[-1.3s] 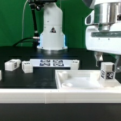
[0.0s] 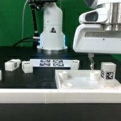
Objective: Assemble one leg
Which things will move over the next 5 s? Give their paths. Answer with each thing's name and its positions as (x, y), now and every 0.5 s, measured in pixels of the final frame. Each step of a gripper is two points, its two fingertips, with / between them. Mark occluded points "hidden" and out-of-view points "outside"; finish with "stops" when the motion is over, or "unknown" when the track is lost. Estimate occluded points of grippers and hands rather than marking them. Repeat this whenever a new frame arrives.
white table leg with markers: (108, 75) (108, 75) (108, 75) (108, 75) (108, 75) (108, 75) (108, 75) (108, 75) (108, 75) (108, 75) (105, 74)
gripper: (97, 69)/outside (101, 69)/(117, 70) (102, 69)/(113, 70) (103, 69)/(112, 70) (105, 69)/(109, 71) (105, 69)/(108, 71) (100, 68)/(116, 72) (99, 68)/outside (97, 69)/outside (99, 69)/(119, 71) (101, 70)/(112, 71)

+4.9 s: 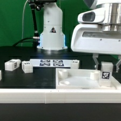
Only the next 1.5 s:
white table leg with markers: (106, 74) (99, 74) (97, 74) (97, 74)
white square tabletop: (83, 80) (80, 80) (78, 79) (78, 79)
gripper: (102, 70)/(113, 71) (95, 69)/(105, 71) (90, 68)/(102, 71) (86, 67)/(106, 72)

